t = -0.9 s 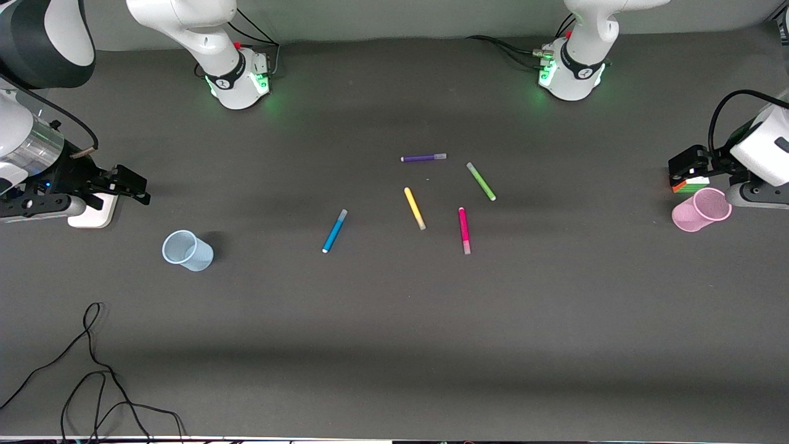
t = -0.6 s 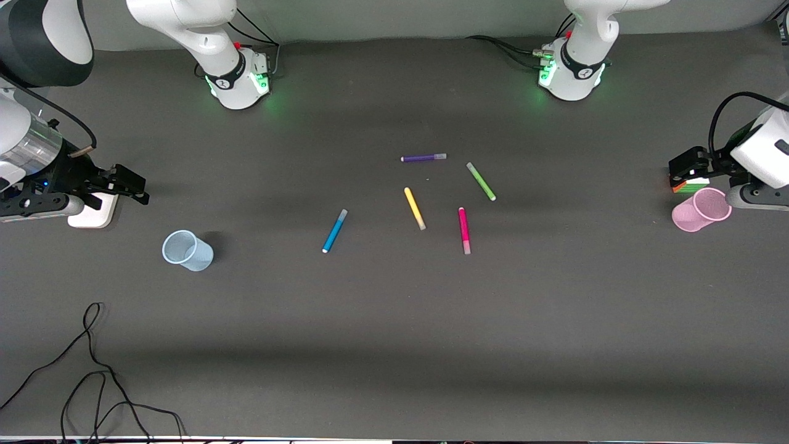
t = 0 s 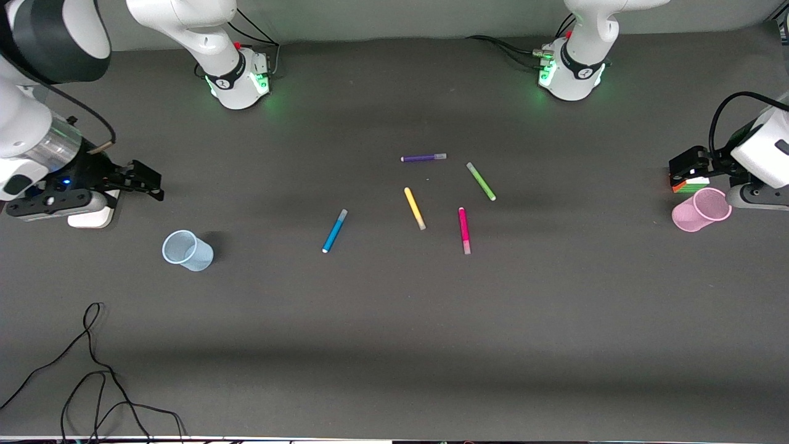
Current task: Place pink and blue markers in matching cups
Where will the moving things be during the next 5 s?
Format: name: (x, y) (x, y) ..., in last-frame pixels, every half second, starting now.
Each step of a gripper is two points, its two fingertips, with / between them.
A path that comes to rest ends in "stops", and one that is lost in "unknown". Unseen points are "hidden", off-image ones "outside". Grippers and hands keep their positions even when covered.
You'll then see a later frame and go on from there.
robot's left gripper: (674, 181)/(729, 184) (670, 178)/(724, 181) (636, 179)/(688, 182) (619, 185)/(669, 188) (620, 186)/(671, 189) (624, 187)/(675, 189) (593, 187)/(642, 191) (529, 208)/(574, 212) (494, 225)/(534, 227) (473, 234)/(508, 234) (453, 229)/(485, 226)
robot's right gripper: (118, 204)/(161, 197) (135, 205)/(179, 197) (155, 206)/(198, 199) (169, 210)/(211, 204) (194, 219)/(235, 215) (220, 217)/(259, 215) (243, 215)/(281, 215) (292, 214)/(325, 218) (307, 222)/(337, 229) (310, 230)/(339, 238) (318, 235)/(337, 240)

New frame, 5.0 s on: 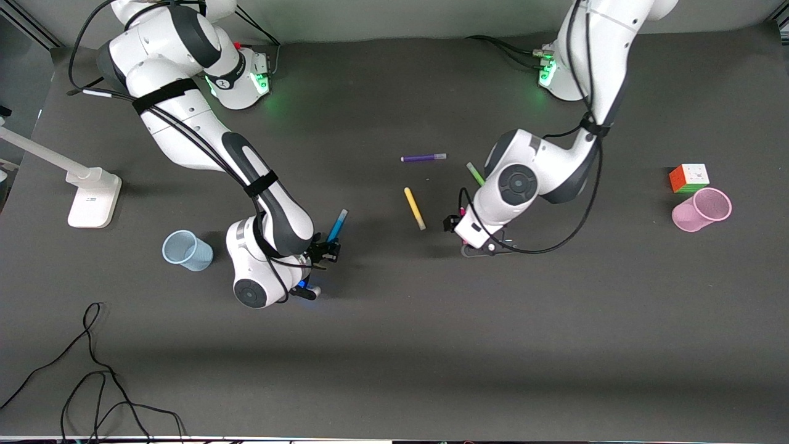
blue marker: (334, 231) (326, 231) (287, 230) (248, 230) (207, 230) (159, 232) (159, 242) (169, 251) (175, 253) (179, 253) (184, 254)
pink marker: (464, 231) (464, 231) hidden hidden hidden hidden hidden (562, 210) (616, 207) (682, 204) (729, 199)
robot's left gripper: (452, 229)/(484, 226) (453, 233)/(481, 230) (456, 232)/(483, 230) (456, 232)/(479, 232) (458, 233)/(475, 233) (463, 235)/(469, 236) (470, 245)/(476, 245) (540, 227)/(547, 228) (608, 204)/(616, 206) (684, 199)/(693, 203) (722, 196)/(728, 202)
robot's right gripper: (319, 235)/(336, 240) (325, 239)/(331, 241) (309, 243)/(315, 244) (258, 246)/(265, 247) (201, 239)/(209, 239) (149, 239)/(157, 238) (151, 251)/(158, 249) (160, 257)/(167, 256) (170, 260)/(177, 258) (166, 258)/(184, 253) (146, 254)/(184, 244)

